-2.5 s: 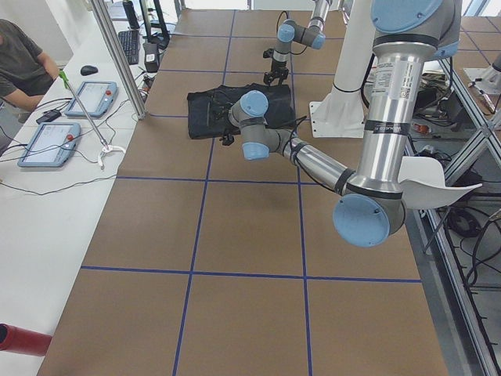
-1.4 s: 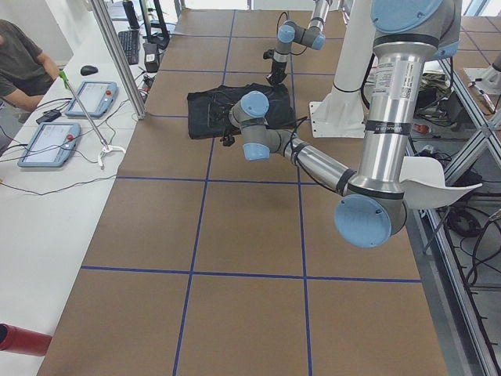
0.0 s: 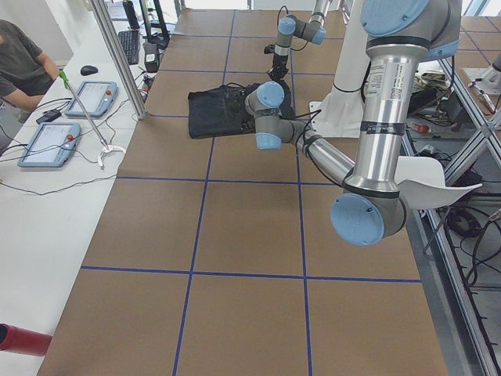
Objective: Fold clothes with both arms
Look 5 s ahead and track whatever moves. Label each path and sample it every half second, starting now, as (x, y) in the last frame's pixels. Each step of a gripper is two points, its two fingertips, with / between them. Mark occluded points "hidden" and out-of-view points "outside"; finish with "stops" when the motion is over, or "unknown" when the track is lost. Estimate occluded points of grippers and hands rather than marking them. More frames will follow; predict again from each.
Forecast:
robot's left gripper: (240, 125)/(236, 104) (278, 122)/(269, 104) (289, 124)/(281, 107) (295, 125)/(288, 111) (298, 126)/(292, 114) (297, 127)/(292, 116) (297, 125)/(293, 118) (298, 122)/(297, 122) (301, 115)/(301, 115) (304, 100)/(304, 100) (281, 95)/(281, 95)
robot's right gripper: (275, 86)/(276, 86) (278, 86)/(279, 86) (279, 86)/(280, 86) (279, 86)/(280, 86) (279, 86)/(280, 86) (279, 86)/(280, 86) (279, 86)/(280, 85) (279, 86)/(279, 85) (279, 83)/(280, 83) (281, 72)/(282, 71) (265, 67)/(266, 67)

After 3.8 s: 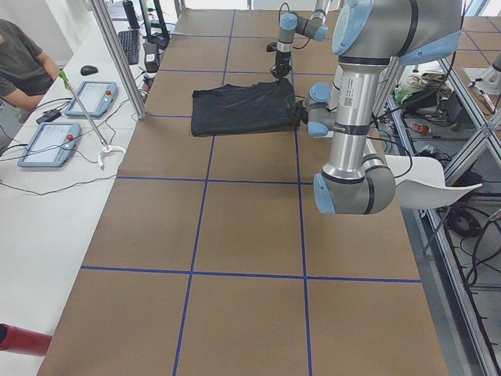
black garment: (243, 108) (241, 108) (239, 108) (236, 108) (231, 108) (226, 108) stops
robot's left gripper: (300, 118)/(300, 118) (304, 105)/(304, 105) (290, 95)/(290, 95) (262, 98)/(262, 98) (235, 108)/(235, 108) (208, 123)/(206, 118) (199, 129)/(194, 112) (204, 130)/(203, 111) (206, 161)/(214, 143) (202, 202)/(217, 184) (201, 228)/(217, 208)
robot's right gripper: (279, 84)/(280, 84) (281, 76)/(282, 76) (272, 66)/(273, 66) (248, 71)/(249, 71) (225, 78)/(226, 77) (204, 85)/(207, 84) (189, 82)/(203, 79) (187, 68)/(201, 64) (208, 44)/(215, 39) (228, 24)/(230, 18) (240, 12)/(240, 5)

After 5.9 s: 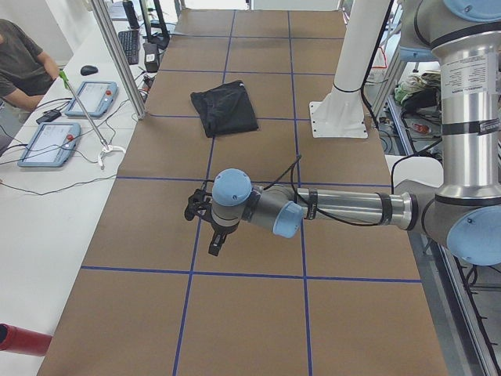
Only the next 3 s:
robot's left gripper: (218, 249)/(228, 224) (207, 243)/(219, 218) (201, 242)/(213, 218) (200, 239)/(213, 215) stops

